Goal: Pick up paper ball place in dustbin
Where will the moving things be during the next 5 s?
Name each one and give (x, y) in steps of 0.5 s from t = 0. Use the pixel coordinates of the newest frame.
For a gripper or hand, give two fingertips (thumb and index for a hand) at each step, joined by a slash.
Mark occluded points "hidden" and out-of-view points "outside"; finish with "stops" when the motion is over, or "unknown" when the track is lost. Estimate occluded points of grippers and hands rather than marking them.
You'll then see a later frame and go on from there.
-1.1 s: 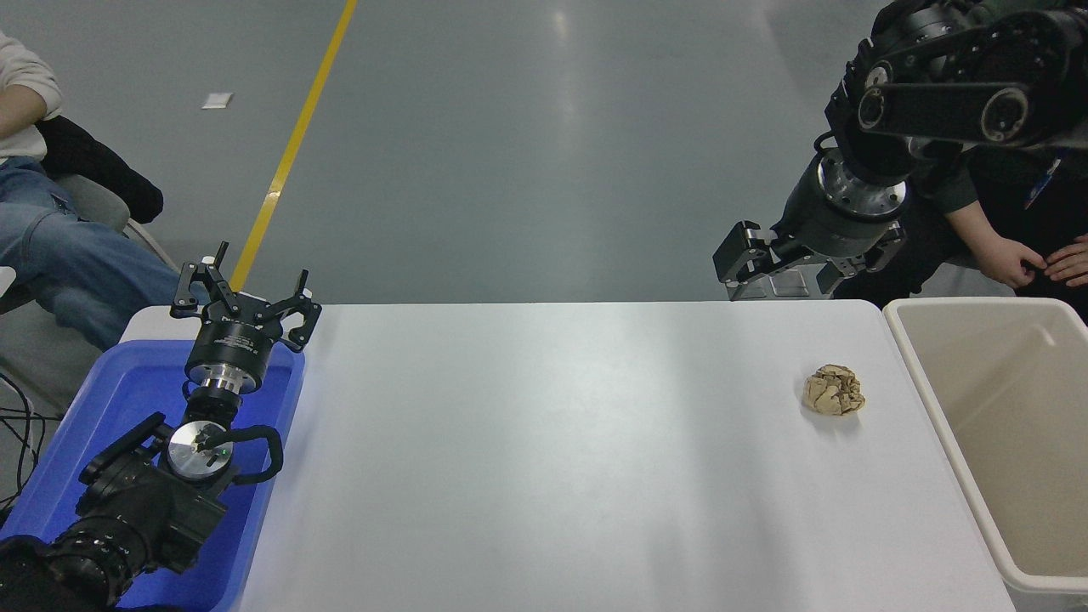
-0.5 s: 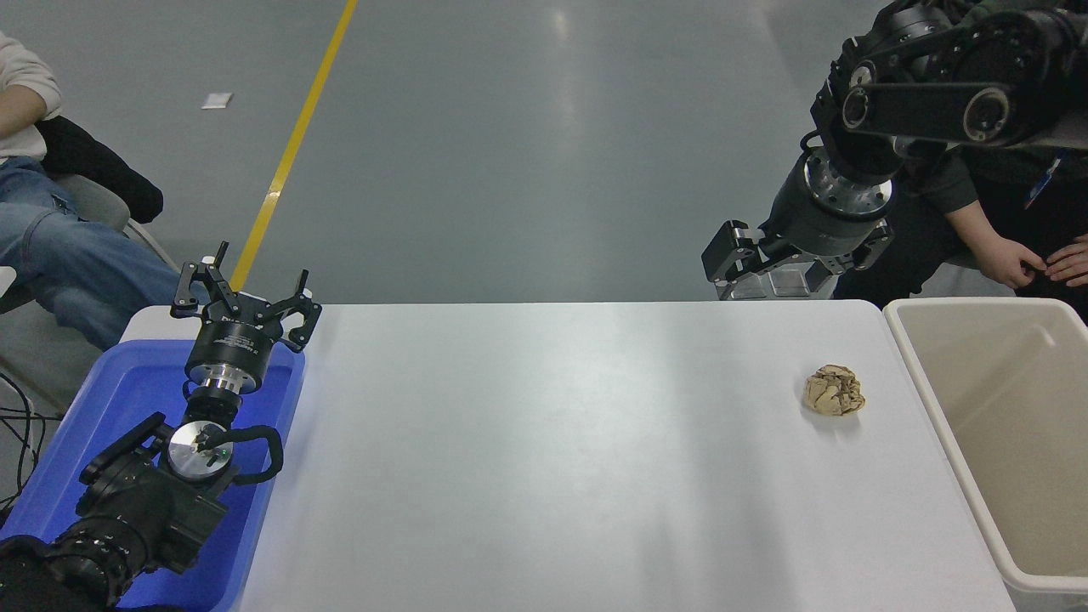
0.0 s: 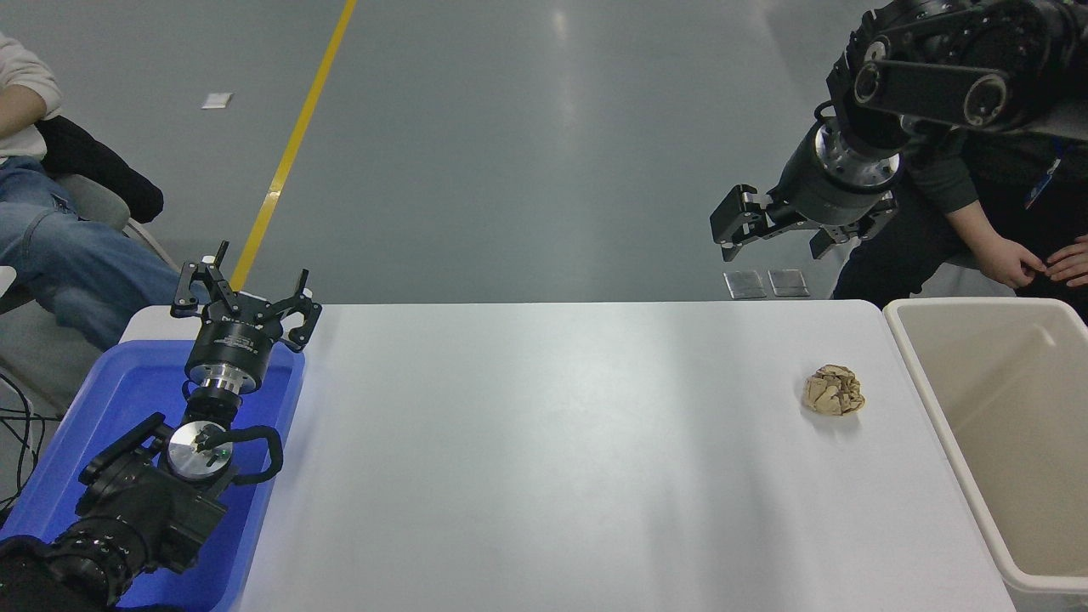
crumpled brown paper ball: (833, 391) (833, 391) (833, 391) (833, 391) (833, 391) (833, 391) (833, 391) (832, 390) (824, 386) (833, 362) (875, 302)
robot's right gripper: (733, 247)/(815, 246) (747, 225)/(827, 234) (779, 212)/(858, 225) (808, 283)/(883, 287) (805, 317)/(874, 324) (821, 344)/(888, 354) (817, 366)/(882, 382) (817, 382)/(878, 399) (824, 396)/(824, 396) (827, 385)/(827, 385) (884, 315)/(884, 315)

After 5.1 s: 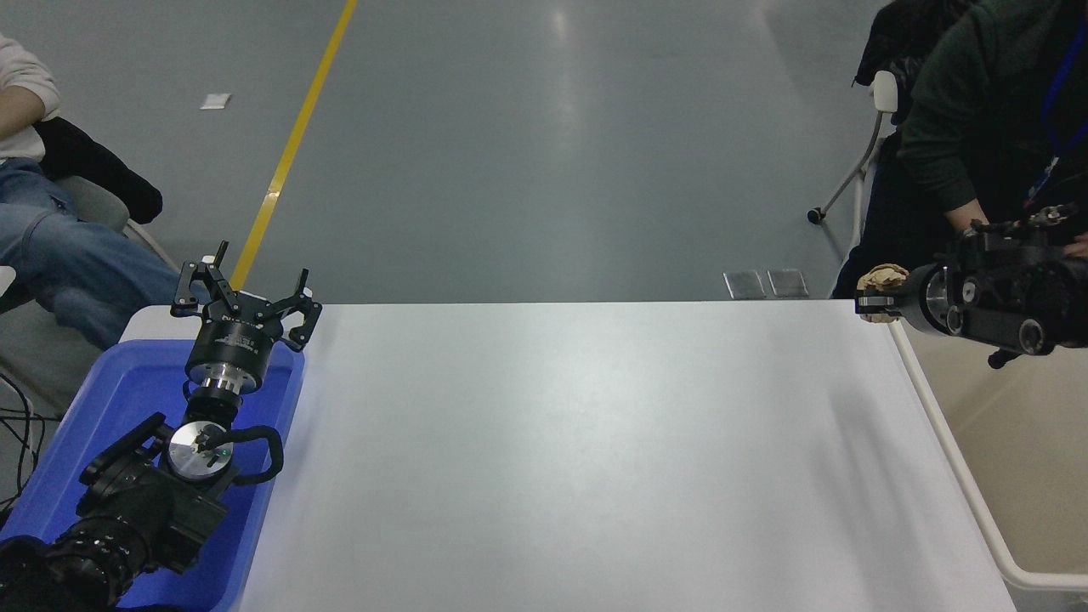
crumpled brown paper ball: (884, 291) (912, 226) (943, 158) (1080, 224) hidden (1083, 407) (1001, 470) hidden hidden hidden hidden
human hand on the left: (1044, 269)/(1028, 280) (1045, 269)/(1030, 281) (1047, 270)/(1032, 282) (1045, 267)/(1030, 279) (1045, 268)/(1029, 280) (1045, 269)/(1029, 280) (1045, 270)/(1030, 282) (1053, 259)/(1037, 272) (1030, 273)/(1014, 286) (1024, 307)/(1009, 323) (1071, 365)/(1059, 389)
robot's right gripper: (891, 301)/(891, 301) (929, 206)/(929, 206) (965, 169)/(965, 169) outside outside (1074, 421)/outside (1040, 415)/outside (1051, 336)/outside (1086, 164)/outside outside (1040, 42)/(989, 118)

